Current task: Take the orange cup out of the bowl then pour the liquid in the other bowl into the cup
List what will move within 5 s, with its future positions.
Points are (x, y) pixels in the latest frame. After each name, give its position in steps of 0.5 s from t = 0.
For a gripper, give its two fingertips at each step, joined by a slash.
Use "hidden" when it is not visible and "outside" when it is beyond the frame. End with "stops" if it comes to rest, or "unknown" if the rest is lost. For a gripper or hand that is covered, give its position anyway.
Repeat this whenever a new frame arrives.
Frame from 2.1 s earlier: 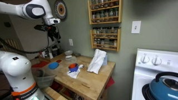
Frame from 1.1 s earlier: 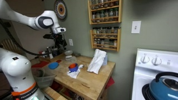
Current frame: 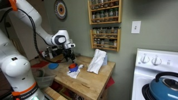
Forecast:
orange cup: (72, 66) (72, 66) (72, 66) (72, 66) (71, 66) (70, 63) (63, 60) (61, 61) (62, 62) stops
gripper: (73, 63)/(68, 62) (74, 65)/(71, 64) (76, 65)/(72, 64) (76, 66)/(72, 66) (74, 66)/(74, 66) (73, 61)/(73, 61) (64, 58)/(64, 58) (63, 61)/(63, 61) (65, 62)/(65, 62) (65, 61)/(65, 61) (65, 60)/(61, 59)

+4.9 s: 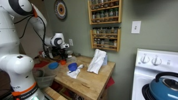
light blue bowl: (53, 66) (53, 66) (53, 66) (53, 66) (53, 66) (53, 66) (54, 66) (55, 66) (57, 66) (57, 66) (58, 64)
gripper: (66, 60)/(63, 60) (61, 62)/(55, 60) (59, 65)/(53, 63) (60, 66)/(56, 65) (61, 66)/(55, 64) (59, 66)/(56, 66) (58, 66)/(57, 66) (59, 66)/(59, 66) (61, 66)/(61, 66) (61, 66)/(61, 66) (62, 64)/(62, 64)

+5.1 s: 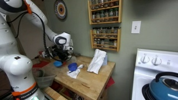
light blue bowl: (58, 64) (60, 62) (61, 61) (62, 61) (62, 61) stops
gripper: (62, 63)/(62, 63) (64, 62)/(64, 62) (65, 61)/(65, 61) (66, 61)/(66, 61) (66, 61)/(66, 61) (66, 61)/(66, 61) (67, 60)/(67, 60) stops

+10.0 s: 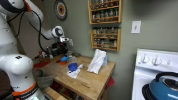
light blue bowl: (65, 59) (65, 59) (64, 59) (63, 59) (63, 60) (61, 61) (60, 64) (60, 66) stops
gripper: (66, 57)/(66, 57) (66, 57)/(66, 57) (66, 57)/(66, 57) (66, 57)/(66, 57) (67, 58)/(66, 58) (66, 60)/(66, 60) (65, 63)/(64, 63) (64, 66)/(64, 66) (64, 67)/(64, 67) (67, 66)/(62, 65) (64, 58)/(57, 56)

